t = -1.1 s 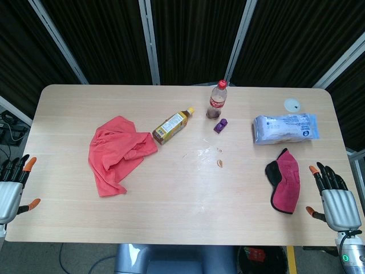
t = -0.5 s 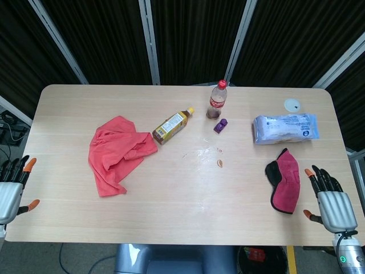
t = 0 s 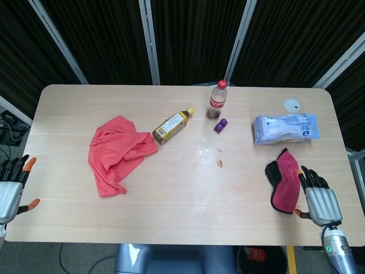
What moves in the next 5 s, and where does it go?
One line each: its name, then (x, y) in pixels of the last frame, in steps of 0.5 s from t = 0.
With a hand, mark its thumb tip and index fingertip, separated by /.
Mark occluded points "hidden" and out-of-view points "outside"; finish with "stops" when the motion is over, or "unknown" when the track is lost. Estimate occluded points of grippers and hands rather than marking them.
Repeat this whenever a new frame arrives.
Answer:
pink cloth with black trim: (284, 182) (284, 182) (283, 181) (281, 177) (266, 172) (245, 166) (225, 163) (202, 161) (217, 154) (231, 151) (222, 156)
right robot hand: (295, 210)/(296, 170) (291, 199)/(298, 166) (289, 197)/(294, 167) (282, 188)/(286, 169) (266, 181)/(268, 165) (244, 174)/(246, 159) (223, 169)/(225, 155) (203, 168)/(203, 154) (221, 162)/(221, 148) (236, 159)/(237, 144) (227, 164)/(228, 149)

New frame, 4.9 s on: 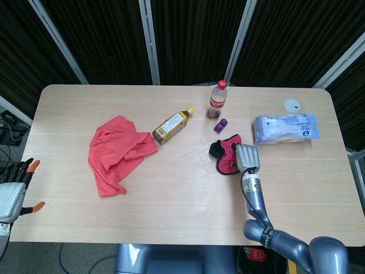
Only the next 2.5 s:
pink cloth with black trim: (227, 154) (203, 164) (216, 163) (250, 164) (269, 185) (263, 189)
right robot hand: (232, 162)/(233, 147) (208, 171)/(208, 156) (222, 166)/(221, 151) (257, 169)/(258, 153) (279, 190)/(280, 170) (286, 195)/(287, 160)

